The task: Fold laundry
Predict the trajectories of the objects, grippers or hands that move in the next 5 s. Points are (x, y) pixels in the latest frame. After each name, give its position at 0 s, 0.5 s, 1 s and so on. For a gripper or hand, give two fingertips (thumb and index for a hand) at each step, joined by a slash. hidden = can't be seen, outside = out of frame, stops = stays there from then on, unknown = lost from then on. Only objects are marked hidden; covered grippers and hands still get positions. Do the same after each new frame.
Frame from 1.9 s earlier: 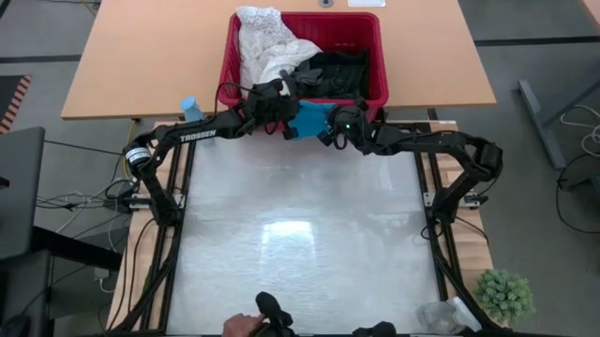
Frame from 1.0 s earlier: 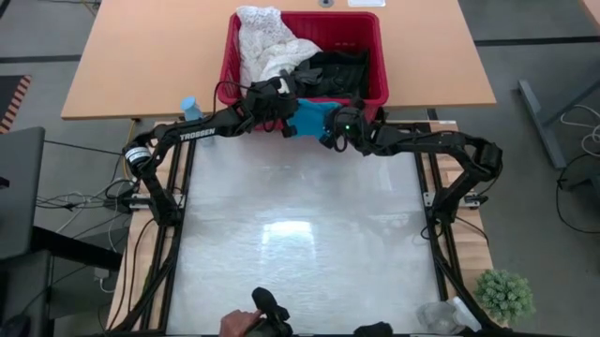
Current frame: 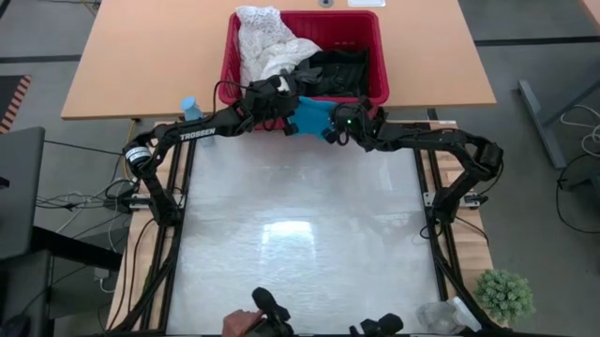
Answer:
blue cloth: (310, 117) (312, 124) (314, 131) (318, 146) (311, 150) (305, 164) (301, 179) (299, 178) (301, 158) (298, 172) (300, 157)
hand on the left: (262, 312)/(253, 315) (271, 319)/(262, 322) (280, 326)/(270, 329) outside outside outside outside outside outside outside outside
robot's left gripper: (300, 98)/(300, 98) (300, 107)/(300, 107) (309, 120)/(309, 120) (318, 137)/(318, 137) (298, 146)/(298, 146) (294, 161)/(294, 161) (295, 187)/(295, 187) (291, 169)/(291, 169) (291, 143)/(291, 143) (282, 168)/(282, 168) (293, 152)/(293, 152)
robot's right gripper: (335, 110)/(339, 107) (337, 106)/(337, 106) (335, 120)/(336, 120) (339, 135)/(339, 135) (330, 138)/(330, 138) (316, 158)/(316, 158) (313, 183)/(313, 182) (315, 166)/(315, 166) (315, 138)/(315, 137) (314, 160)/(315, 160) (310, 144)/(310, 143)

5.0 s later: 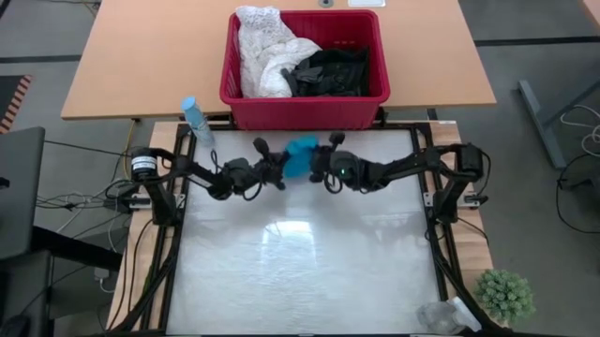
blue cloth: (300, 157) (303, 143) (299, 157) (300, 157) (300, 156) (301, 155) (305, 174) (304, 207) (297, 238) (286, 255) (288, 251)
robot's left gripper: (293, 152)/(293, 152) (294, 144)/(294, 144) (302, 154)/(302, 154) (294, 166)/(294, 166) (292, 156)/(292, 156) (290, 146)/(290, 146) (290, 167)/(290, 167) (280, 193)/(280, 193) (271, 230)/(271, 230) (280, 247)/(280, 247) (281, 240)/(281, 240)
robot's right gripper: (310, 144)/(310, 143) (312, 134)/(313, 134) (305, 150)/(305, 149) (310, 165)/(310, 164) (315, 146)/(316, 145) (313, 147)/(314, 146) (317, 162)/(318, 161) (325, 202)/(326, 202) (314, 236)/(315, 236) (286, 251)/(286, 250) (298, 246)/(298, 245)

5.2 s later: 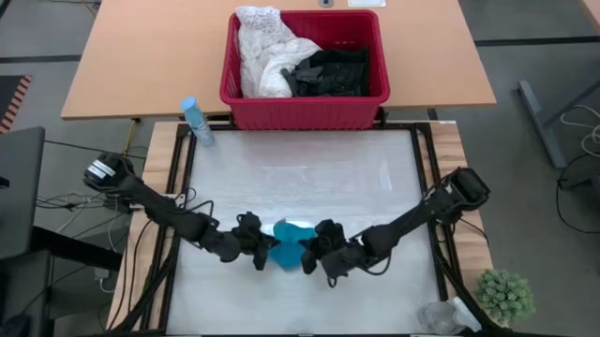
blue cloth: (292, 245) (291, 258) (288, 255) (284, 246) (279, 215) (276, 200) stops
robot's left gripper: (281, 240)/(281, 240) (276, 255)/(276, 255) (275, 269)/(275, 269) (279, 225)/(279, 225) (269, 191)/(269, 191) (271, 169)/(275, 167) (275, 145)/(274, 141) (266, 153)/(265, 151) (252, 153)/(252, 152) stops
robot's right gripper: (299, 239)/(300, 238) (306, 257)/(306, 257) (308, 272)/(309, 272) (307, 234)/(307, 233) (306, 199)/(310, 198) (292, 195)/(299, 187) (281, 217)/(284, 202) (268, 212)/(271, 197) (269, 207)/(272, 193) (273, 203)/(273, 201) (261, 190)/(261, 189)

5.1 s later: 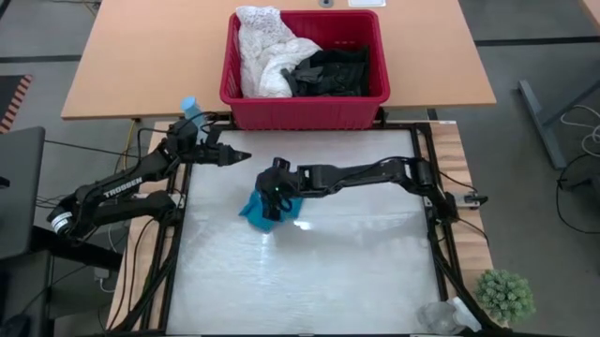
robot's left gripper: (249, 154)/(251, 153) (246, 171)/(249, 175) (242, 180)/(244, 191) (249, 185)/(250, 196) (257, 185)/(258, 196) (258, 190)/(259, 195) (265, 185)/(265, 185) stops
robot's right gripper: (259, 191)/(259, 190) (262, 196)/(264, 187) (274, 188)/(276, 177) (278, 194)/(280, 183) (283, 196)/(285, 185) (284, 200)/(285, 190) (281, 227)/(280, 216) (276, 236)/(274, 226) (271, 225)/(268, 217) (270, 217)/(267, 209) (270, 214)/(270, 213)

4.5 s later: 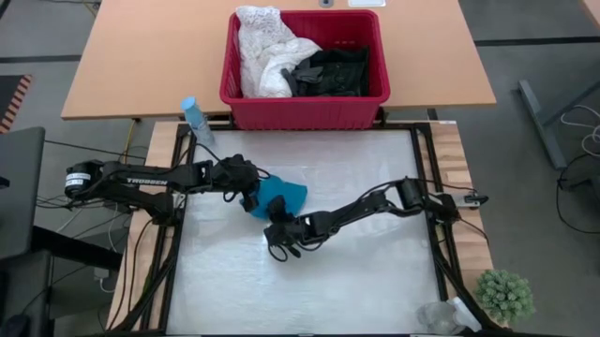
blue cloth: (275, 198) (275, 198) (275, 198) (276, 193) (277, 189) stops
robot's right gripper: (270, 217)/(267, 209) (270, 214)/(270, 213) (273, 223)/(270, 211) (274, 214)/(270, 200) (272, 211)/(270, 197) (271, 200)/(270, 194) (275, 213)/(275, 213) (260, 230)/(269, 225) (270, 205)/(280, 209) (267, 198)/(276, 202) (265, 197)/(274, 200)

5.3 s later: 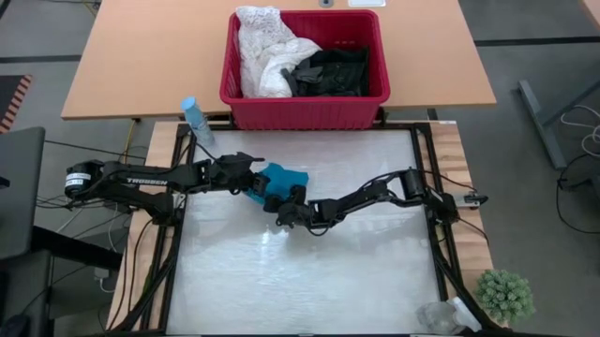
robot's left gripper: (269, 178)/(271, 179) (269, 181)/(271, 182) (262, 179)/(264, 179) (255, 175)/(259, 177) (259, 178)/(265, 181) (269, 188)/(273, 190) (272, 188)/(272, 189) (272, 189)/(272, 189) (273, 188)/(273, 188) (275, 188)/(275, 188) (258, 193)/(259, 193)
robot's right gripper: (265, 198)/(274, 201) (263, 204)/(272, 207) (263, 205)/(272, 207) (263, 205)/(272, 207) (263, 205)/(273, 207) (262, 208)/(271, 211) (269, 216)/(278, 221) (273, 198)/(282, 203) (275, 204)/(276, 204) (275, 209)/(276, 209) (284, 208)/(285, 208)

